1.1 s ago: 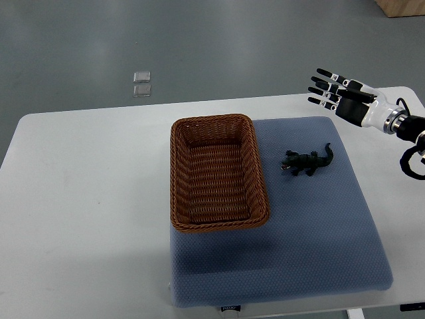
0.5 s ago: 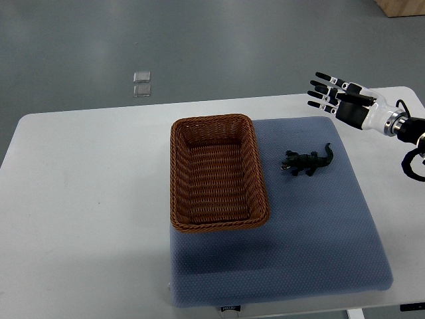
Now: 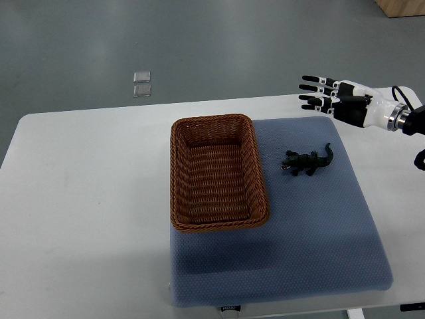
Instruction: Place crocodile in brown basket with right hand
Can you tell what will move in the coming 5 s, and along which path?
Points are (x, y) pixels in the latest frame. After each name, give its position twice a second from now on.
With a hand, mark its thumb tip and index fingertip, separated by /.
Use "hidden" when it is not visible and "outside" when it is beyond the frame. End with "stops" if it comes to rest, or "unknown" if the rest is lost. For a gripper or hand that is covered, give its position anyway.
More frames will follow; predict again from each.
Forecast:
white and black robot hand: (308, 101)/(303, 78) (312, 108)/(301, 70) (318, 134)/(292, 92) (337, 160)/(296, 125) (338, 161)/(295, 131) (319, 172)/(276, 146) (318, 169)/(276, 145) (318, 171)/(278, 149) (317, 170)/(281, 154) (315, 166)/(286, 155) (314, 163)/(290, 152)

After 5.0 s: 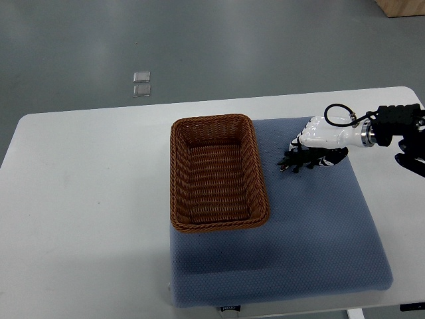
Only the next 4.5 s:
toy crocodile: (304, 158) (304, 157) (291, 143) (278, 130) (254, 130) (213, 151) (199, 162) stops
white and black robot hand: (314, 163)/(290, 152) (314, 163)/(290, 151) (300, 149)/(278, 138) (285, 136)/(267, 125) (266, 137)/(243, 121) (239, 162)/(201, 130) (243, 137)/(211, 88) (261, 114)/(251, 73) (287, 97)/(291, 80) (297, 85)/(302, 76)

